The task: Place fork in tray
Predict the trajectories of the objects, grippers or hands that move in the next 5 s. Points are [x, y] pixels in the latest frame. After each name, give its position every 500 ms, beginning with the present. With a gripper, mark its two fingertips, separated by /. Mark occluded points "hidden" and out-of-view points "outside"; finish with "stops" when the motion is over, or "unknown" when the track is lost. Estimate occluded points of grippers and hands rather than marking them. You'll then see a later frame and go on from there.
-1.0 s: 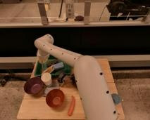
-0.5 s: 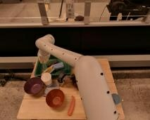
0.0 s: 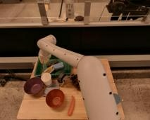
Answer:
robot's right gripper: [46, 62]/[40, 62] [47, 62]/[32, 62] [46, 61]/[31, 62] stops

